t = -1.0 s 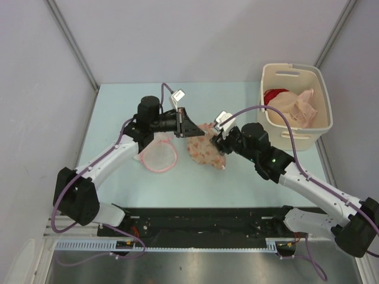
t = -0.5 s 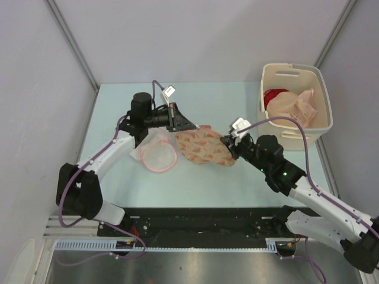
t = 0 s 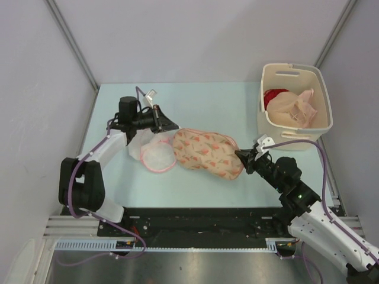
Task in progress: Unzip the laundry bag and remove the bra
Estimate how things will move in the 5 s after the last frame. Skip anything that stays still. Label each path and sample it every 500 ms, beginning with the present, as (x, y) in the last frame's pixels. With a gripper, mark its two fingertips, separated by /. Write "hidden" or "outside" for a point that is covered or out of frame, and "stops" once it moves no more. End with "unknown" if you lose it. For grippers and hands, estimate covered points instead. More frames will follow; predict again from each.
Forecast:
peach patterned laundry bag: (207, 153) (198, 153) (194, 154) (195, 154) (201, 154) (210, 154) (208, 154) (191, 145) (189, 143) stops
robot's left gripper: (178, 127)/(178, 127) (176, 131)/(176, 131) (179, 128)/(179, 128) (180, 129)/(180, 129) (178, 125)/(178, 125) (175, 137)/(175, 137) (173, 132)/(173, 132) (147, 117)/(151, 116) (169, 127)/(177, 126) (198, 145)/(210, 148) (213, 153)/(225, 161)
robot's right gripper: (237, 150)/(237, 150) (222, 161)/(239, 149) (192, 151)/(204, 133) (183, 142)/(188, 130) (194, 133)/(194, 133) (224, 144)/(224, 144) (212, 129)/(212, 129) (167, 142)/(183, 139) (200, 125)/(218, 125) (236, 134)/(257, 135) (266, 133)/(288, 139)

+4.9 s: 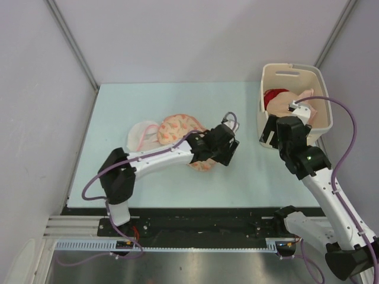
white bra: hidden hidden (201, 150) (201, 150) (203, 140) (252, 99) (287, 92) (292, 102) (295, 102) stops
robot's left gripper: (215, 151)/(228, 158) (209, 153)/(210, 153) (189, 146)/(189, 146) (192, 151)/(192, 151) (185, 147)/(185, 147) (180, 148)/(180, 148) (180, 140)/(180, 140) (186, 126)/(186, 126) (170, 117)/(190, 116) (149, 126)/(170, 125) (150, 135)/(170, 135)
robot's right gripper: (267, 132)/(289, 138) (263, 135)/(285, 140) (217, 142)/(236, 143) (206, 148)/(218, 150) (216, 133)/(216, 133) (267, 68)/(267, 68) (318, 48)/(318, 48) (292, 75)/(310, 87) (258, 99)/(282, 105) (242, 147)/(266, 148) (245, 150)/(268, 153)

